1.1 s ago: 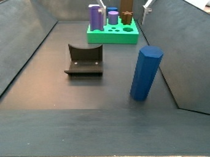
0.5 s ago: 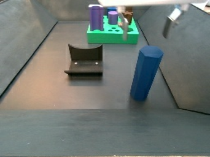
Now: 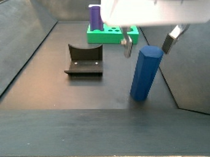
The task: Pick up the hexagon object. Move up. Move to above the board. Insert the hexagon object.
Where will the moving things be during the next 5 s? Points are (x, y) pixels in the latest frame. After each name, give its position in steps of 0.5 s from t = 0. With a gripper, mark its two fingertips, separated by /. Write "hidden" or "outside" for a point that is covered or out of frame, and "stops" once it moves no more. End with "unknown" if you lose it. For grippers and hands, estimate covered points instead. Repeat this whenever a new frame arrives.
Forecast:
blue hexagonal prism: (146, 73) (144, 74) (141, 69) (143, 61) (147, 49) (154, 34) (160, 18) (147, 2) (135, 0) (125, 0) (122, 0)
gripper: (129, 55)/(162, 52) (138, 56)/(152, 55) (136, 51)/(150, 49) (137, 48)/(152, 47) (141, 28)/(157, 28) outside/(180, 1) outside outside outside outside outside

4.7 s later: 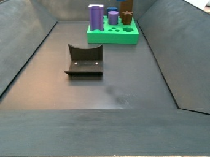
blue hexagonal prism: (122, 0) (122, 0) (124, 3) (126, 7) (128, 10) (130, 11) (128, 11) (129, 11) (128, 12) (128, 12) (130, 13)

